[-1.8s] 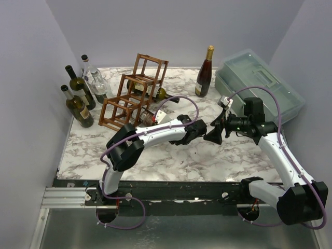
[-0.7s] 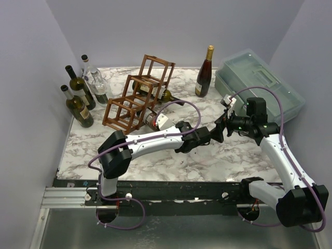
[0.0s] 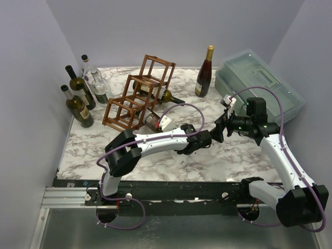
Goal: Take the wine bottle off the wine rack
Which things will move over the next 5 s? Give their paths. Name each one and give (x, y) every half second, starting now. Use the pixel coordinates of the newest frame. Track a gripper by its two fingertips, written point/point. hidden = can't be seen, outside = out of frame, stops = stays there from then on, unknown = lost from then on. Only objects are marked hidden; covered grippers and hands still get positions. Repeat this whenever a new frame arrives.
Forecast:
wooden wine rack: (141, 95) (144, 95) (144, 95) (144, 95) (145, 94) (147, 93) stops
green wine bottle with brown label: (156, 123) (162, 125) (163, 126) (163, 126) (165, 124) (167, 122) stops
green wine bottle with cream label: (156, 93) (159, 92) (159, 92) (159, 92) (160, 91) (161, 89) stops
robot's left gripper: (171, 141)/(175, 137) (173, 142)/(177, 138) (171, 141)/(175, 138) (171, 141)/(176, 138) (174, 141)/(178, 138) (178, 138)/(181, 134) (181, 138)/(184, 134) (182, 140)/(185, 136) stops
robot's right gripper: (207, 134)/(215, 122) (207, 134)/(215, 122) (208, 132)/(217, 121) (209, 122)/(221, 116) (204, 113)/(215, 109) (202, 117)/(210, 112) stops

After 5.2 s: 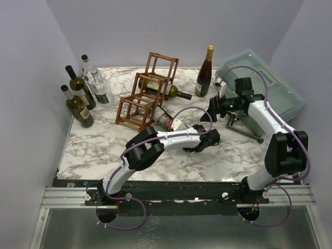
robot's left gripper: (181, 143)/(186, 138) (180, 144)/(187, 136) (178, 146)/(189, 134) (177, 149)/(191, 137) (173, 152)/(192, 148) (169, 154)/(188, 161) (158, 133)/(176, 143) (145, 132)/(163, 139) stops
robot's right gripper: (201, 119)/(207, 114) (201, 120)/(207, 114) (201, 121)/(207, 115) (201, 118)/(208, 112) (201, 114)/(209, 108) (201, 115)/(209, 108) (178, 131)/(183, 118) (170, 133)/(177, 120) (168, 134)/(176, 122) stops

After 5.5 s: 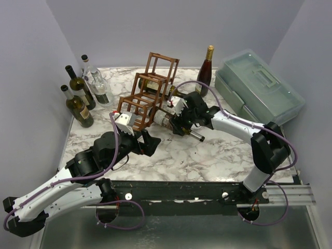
green wine bottle with brown label: (174, 123) (181, 133) (187, 137) (191, 140) (192, 141) (192, 142) (191, 142) (191, 142) (188, 140) (186, 139) (185, 138)
robot's left gripper: (143, 133)/(160, 139) (144, 132)/(161, 139) (159, 140)/(172, 155) (175, 144)/(182, 164) (184, 138)/(192, 155) (183, 135)/(192, 150) (183, 136)/(192, 148) (182, 136)/(192, 147) (179, 138)/(188, 150) (177, 138)/(188, 149) (176, 137)/(188, 147)
robot's right gripper: (174, 132)/(180, 121) (182, 141)/(188, 130) (188, 145)/(193, 133) (192, 147)/(197, 136) (192, 146)/(197, 136) (191, 148)/(196, 138) (190, 147)/(196, 138) (188, 146)/(195, 136) (184, 128)/(193, 117) (198, 111)/(209, 108) (198, 115)/(208, 119)

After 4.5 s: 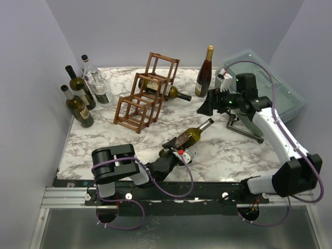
green wine bottle with brown label: (186, 139) (185, 138) (185, 137) (186, 136) (192, 127) (199, 117) (209, 109) (213, 98) (217, 90) (219, 86) (219, 86)
robot's left gripper: (177, 138)/(188, 149) (176, 137)/(188, 147) (176, 138)/(189, 147) (177, 137)/(189, 147) (178, 138)/(193, 150) (179, 140)/(193, 153) (178, 143)/(192, 157) (167, 141)/(182, 154) (158, 140)/(173, 152) (156, 141)/(171, 152) (154, 140)/(168, 151)
robot's right gripper: (197, 111)/(209, 107) (198, 114)/(208, 119) (197, 114)/(201, 116) (197, 114)/(199, 114) (199, 101)/(202, 100) (205, 91)/(209, 90) (211, 85)/(215, 83) (213, 76)/(217, 74) (218, 68)/(222, 66) (219, 64)/(224, 62) (217, 60)/(230, 56)

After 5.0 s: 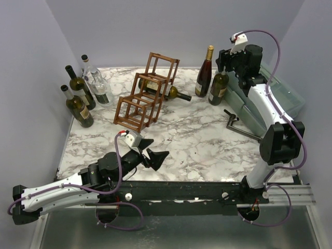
robot's left gripper: (154, 140)/(168, 151) (151, 141)/(166, 151) (144, 136)/(160, 146) (134, 119)/(152, 126) (131, 112)/(149, 116) (129, 118)/(147, 123) (128, 120)/(146, 125) (128, 121)/(145, 126) (127, 121)/(145, 126) (127, 121)/(145, 125) (131, 114)/(145, 116)
robot's right gripper: (217, 60)/(230, 56) (220, 58)/(236, 50) (213, 78)/(223, 64) (193, 99)/(197, 83) (182, 106)/(185, 91) (177, 99)/(181, 87) (177, 99)/(179, 90) (177, 100)/(179, 94) (177, 99)/(179, 95) (180, 101)/(181, 96) (180, 102)/(182, 98)

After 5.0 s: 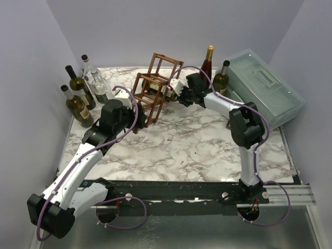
wooden wine rack: (148, 94) (148, 94) (145, 95) (142, 95) (140, 95) stops
green wine bottle with cream label: (164, 91) (165, 91) (168, 93) (172, 96) (176, 100) (179, 103) (181, 108) (184, 116) (188, 124) (189, 131) (188, 134)
robot's left gripper: (131, 114)/(145, 116) (139, 115)/(144, 116) (145, 116)/(146, 117) (145, 117)/(146, 117) (143, 117)/(144, 117) (139, 116)/(148, 117) (133, 118)/(150, 121) (133, 124)/(149, 132) (148, 131)/(158, 147) (171, 140)/(178, 162) (178, 135)/(184, 155)
robot's right gripper: (180, 102)/(182, 98) (180, 102)/(182, 98) (181, 104)/(183, 99) (188, 108)/(191, 104) (194, 113)/(196, 109) (195, 113)/(197, 109) (199, 119)/(201, 114) (206, 127)/(207, 121) (212, 133)/(213, 128) (212, 138)/(212, 133) (211, 142)/(211, 137)

